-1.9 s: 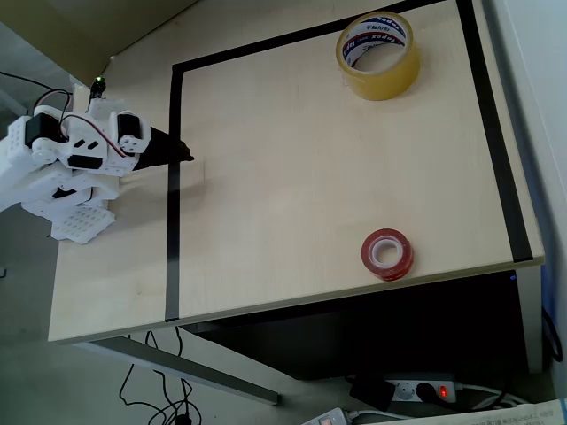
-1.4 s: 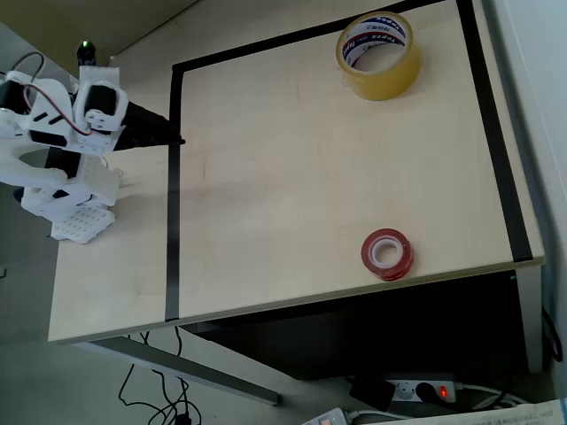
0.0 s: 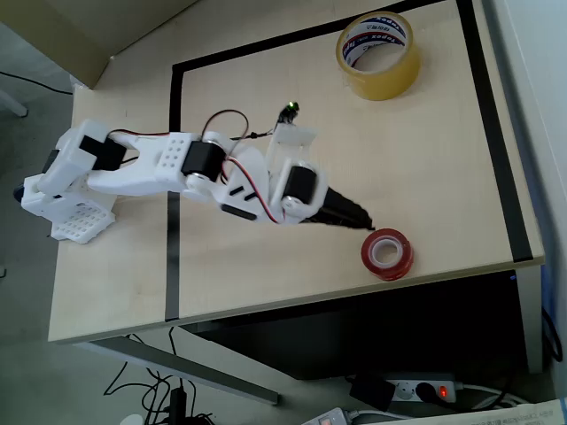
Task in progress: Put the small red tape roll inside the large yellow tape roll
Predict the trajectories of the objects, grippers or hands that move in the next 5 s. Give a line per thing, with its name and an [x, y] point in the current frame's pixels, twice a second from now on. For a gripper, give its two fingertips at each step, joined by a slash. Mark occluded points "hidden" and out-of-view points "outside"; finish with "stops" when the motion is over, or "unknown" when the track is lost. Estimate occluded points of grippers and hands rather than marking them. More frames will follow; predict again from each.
small red tape roll: [387, 254] [387, 254] [387, 254] [385, 251] [370, 235] [343, 212] [316, 190] [305, 181] stops
gripper: [373, 224]/[373, 224] [382, 224]/[382, 224] [385, 263]/[385, 263] [386, 261]/[386, 261] [368, 235]/[368, 235] [318, 188]/[318, 188] [292, 156]/[293, 156] [270, 152]/[291, 144] [241, 165]/[288, 155] [239, 181]/[287, 174] [236, 187]/[283, 178]

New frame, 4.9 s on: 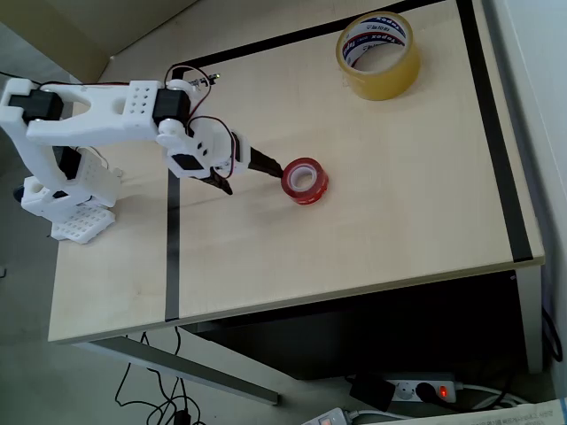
small red tape roll: [305, 181] [305, 181] [307, 182] hidden hidden hidden [355, 17] [369, 45] [375, 55] stops
gripper: [230, 187]/[279, 179] [256, 190]/[301, 178] [273, 197]/[300, 192] [274, 162]/[281, 159] [280, 18]/[281, 9] outside [362, 40]/[365, 33] [361, 58]/[369, 45] [337, 67]/[339, 65] outside outside

